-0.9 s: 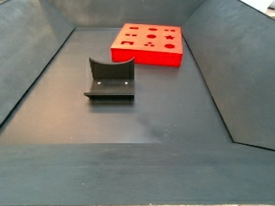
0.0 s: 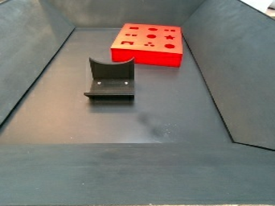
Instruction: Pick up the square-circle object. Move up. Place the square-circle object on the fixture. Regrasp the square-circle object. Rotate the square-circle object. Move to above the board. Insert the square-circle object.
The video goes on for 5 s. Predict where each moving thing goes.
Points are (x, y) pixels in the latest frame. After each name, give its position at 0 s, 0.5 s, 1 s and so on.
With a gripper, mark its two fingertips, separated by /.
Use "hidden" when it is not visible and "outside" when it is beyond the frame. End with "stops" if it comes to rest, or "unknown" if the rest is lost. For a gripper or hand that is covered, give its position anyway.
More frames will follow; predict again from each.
yellow two-pronged square-circle peg: hidden hidden (156, 3) (157, 4) (159, 6) (161, 7) (167, 9) (171, 12) stops

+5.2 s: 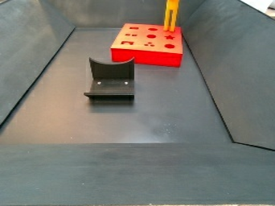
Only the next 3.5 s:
gripper: outside outside outside outside outside outside/(174, 1) (174, 5)/(174, 8) (172, 8)/(171, 11)

